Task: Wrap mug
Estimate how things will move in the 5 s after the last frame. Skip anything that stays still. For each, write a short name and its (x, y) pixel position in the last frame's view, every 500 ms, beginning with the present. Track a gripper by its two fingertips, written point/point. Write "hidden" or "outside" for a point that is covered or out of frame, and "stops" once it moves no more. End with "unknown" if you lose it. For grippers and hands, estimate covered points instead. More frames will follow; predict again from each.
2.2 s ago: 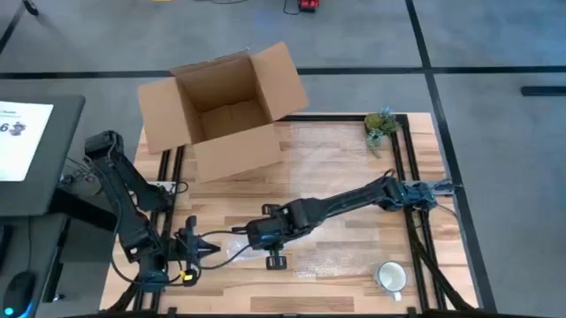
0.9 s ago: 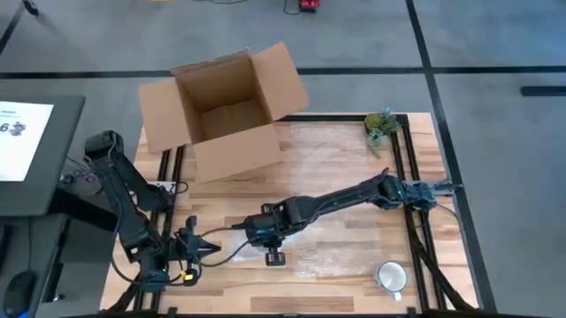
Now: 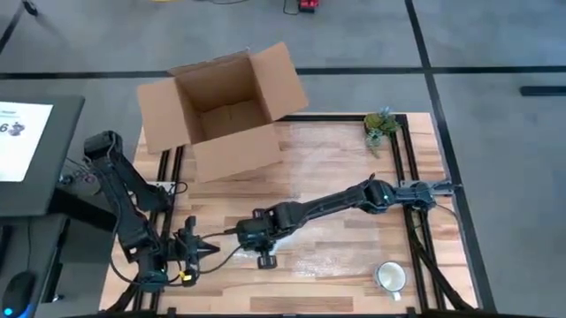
left gripper: (220, 248)/(219, 250) (225, 248)/(225, 251) (241, 234)/(241, 237) (244, 233)/(243, 235) (247, 231)/(246, 234) (251, 232)/(250, 235) (259, 233)/(258, 236) (267, 232)/(266, 235) (267, 236)/(266, 239) stops
right gripper: (263, 234)/(265, 247) (264, 234)/(268, 246) (264, 235)/(269, 249) (270, 235)/(275, 252) (277, 234)/(281, 254) (287, 234)/(288, 253) (277, 232)/(276, 247) (264, 232)/(263, 245) (262, 230)/(261, 243) stops

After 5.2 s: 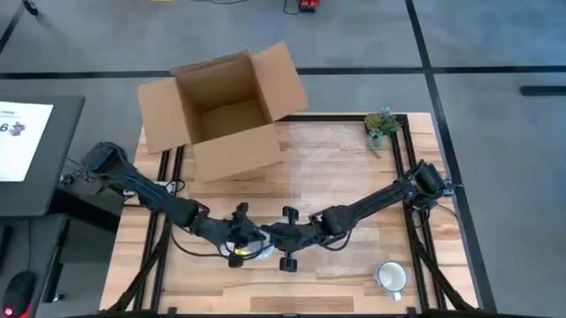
left gripper: (267, 237)/(266, 239) (244, 234)/(243, 236) (237, 232)/(236, 235) (249, 231)/(249, 234) (248, 230)/(248, 233) (242, 230)/(242, 233) (232, 241)/(231, 242) stops
right gripper: (260, 228)/(258, 242) (259, 223)/(258, 239) (259, 228)/(259, 244) (264, 230)/(264, 246) (265, 229)/(266, 245) (263, 232)/(264, 247) (262, 232)/(264, 247) (257, 237)/(259, 253) (257, 236)/(260, 253) (261, 234)/(264, 252) (264, 231)/(267, 252)

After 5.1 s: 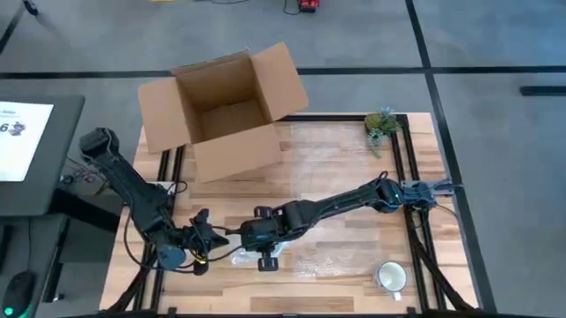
bubble-wrapped mug: (259, 246) (263, 244) (263, 244) (264, 241) (266, 238) (264, 231) (263, 229) stops
left gripper: (230, 241)/(229, 243) (230, 241)/(229, 243) (230, 241)/(229, 243) (230, 241)/(229, 243) (230, 241)/(229, 243) (230, 242)/(229, 244) (230, 242)/(229, 244) (230, 242)/(229, 243) (234, 236)/(233, 238) (244, 228)/(244, 230) (251, 231)/(250, 233)
right gripper: (264, 230)/(267, 252) (267, 235)/(269, 252) (266, 235)/(269, 252) (266, 233)/(271, 254) (265, 235)/(270, 254) (266, 231)/(271, 249) (268, 227)/(271, 245) (267, 222)/(269, 239) (270, 219)/(271, 237) stops

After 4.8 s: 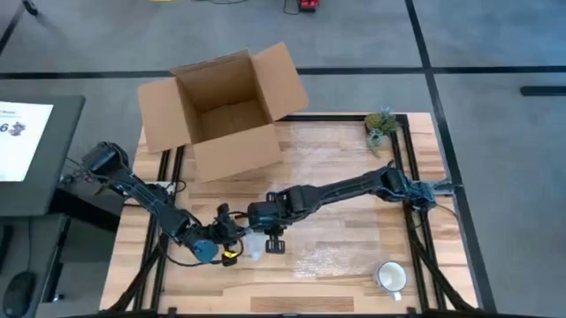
left gripper: (251, 229)/(251, 231) (250, 233)/(249, 237) (250, 226)/(249, 230) (247, 230)/(246, 232) (249, 223)/(248, 226) (254, 219)/(254, 221) (254, 219)/(254, 221) (249, 222)/(249, 224) (243, 216)/(243, 218) (251, 222)/(251, 224) (252, 227)/(251, 230)
right gripper: (272, 218)/(273, 236) (271, 216)/(272, 233) (270, 215)/(271, 231) (271, 212)/(271, 229) (270, 209)/(268, 226) (270, 211)/(269, 228) (266, 209)/(265, 226) (269, 208)/(267, 223) (272, 216)/(272, 231) stops

